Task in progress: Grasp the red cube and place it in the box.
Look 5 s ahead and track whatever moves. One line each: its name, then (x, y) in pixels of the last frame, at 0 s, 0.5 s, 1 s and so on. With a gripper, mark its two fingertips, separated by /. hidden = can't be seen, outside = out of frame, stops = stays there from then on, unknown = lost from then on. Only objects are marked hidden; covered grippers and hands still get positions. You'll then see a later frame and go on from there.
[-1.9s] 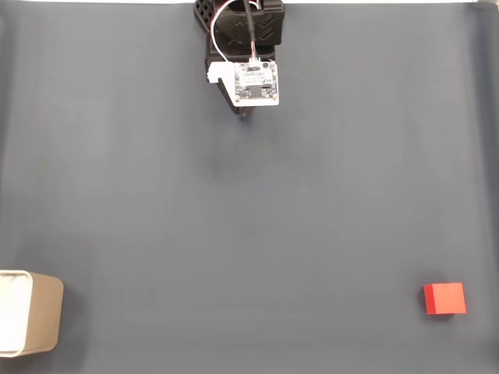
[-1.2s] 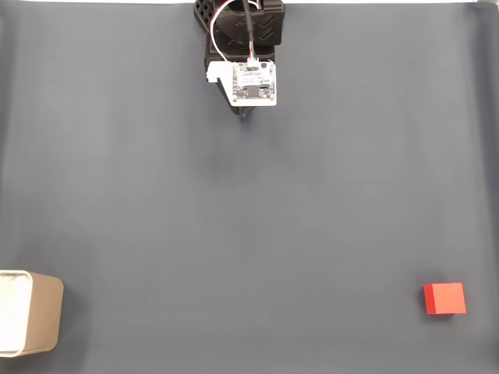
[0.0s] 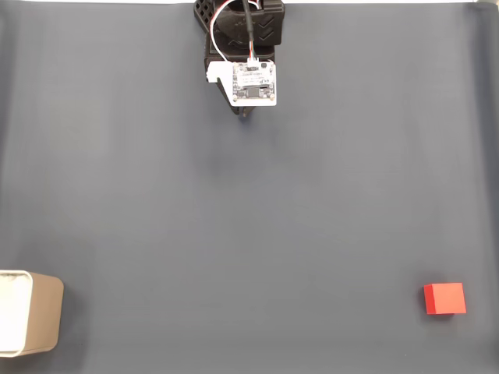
black robot gripper: (238, 114)/(245, 116) (235, 119)/(242, 122) (235, 139)/(243, 142) (252, 151)/(262, 152) (270, 163)/(281, 162) (320, 182)/(334, 179) (371, 202)/(388, 196) (409, 240)/(445, 221) (416, 263)/(465, 230) (423, 282)/(472, 246) (427, 294)/(475, 258)

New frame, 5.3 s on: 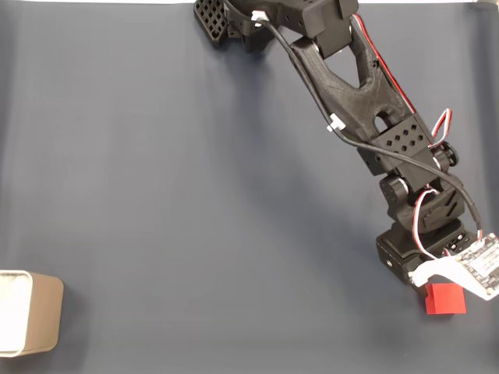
red cube: (445, 298) (445, 298) (445, 298) (445, 298) (445, 298) (448, 295) stops
black robot gripper: (426, 296)/(474, 259) (426, 300)/(474, 265) (421, 309)/(470, 274) (426, 313)/(473, 277) (430, 315)/(478, 279) (436, 310)/(482, 274) (442, 307)/(485, 271) (440, 304)/(483, 269) (437, 302)/(475, 273) (433, 300)/(466, 279) (433, 302)/(464, 282)

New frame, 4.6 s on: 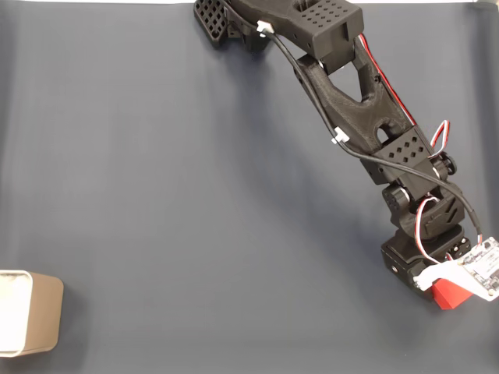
red cube: (451, 290) (451, 294) (453, 280) (426, 296) (351, 324) (266, 342) (166, 338) (63, 320) (9, 308) hidden hidden
black robot gripper: (433, 300)/(464, 280) (433, 303)/(464, 283) (433, 289)/(466, 269) (403, 305)/(443, 288) (328, 330)/(371, 321) (242, 343)/(290, 343) (143, 335)/(194, 348) (48, 317)/(89, 340) (0, 306)/(33, 333) outside outside

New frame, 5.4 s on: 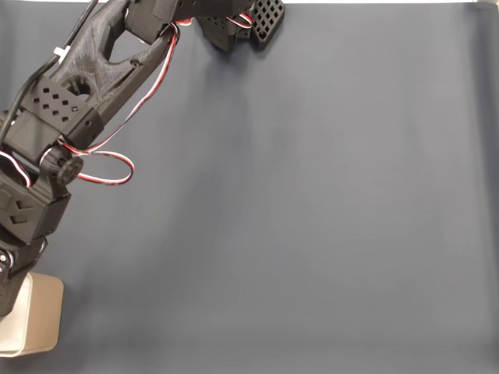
black robot gripper: outside outside outside (0, 300)/(17, 340) (0, 301)/(25, 347) (0, 301)/(17, 346) outside (83, 329)/(91, 338) (150, 307)/(161, 313) (219, 249)/(231, 252) (235, 195)/(245, 198)

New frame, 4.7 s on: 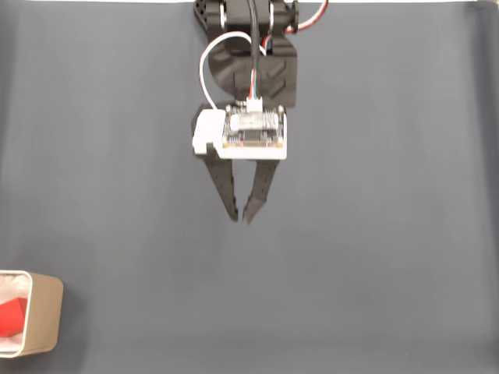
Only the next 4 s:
black robot gripper: (235, 221)/(247, 223) (234, 178)/(244, 181) (237, 164)/(247, 166) (240, 146)/(249, 147) (240, 125)/(249, 127) (239, 115)/(246, 117) stops

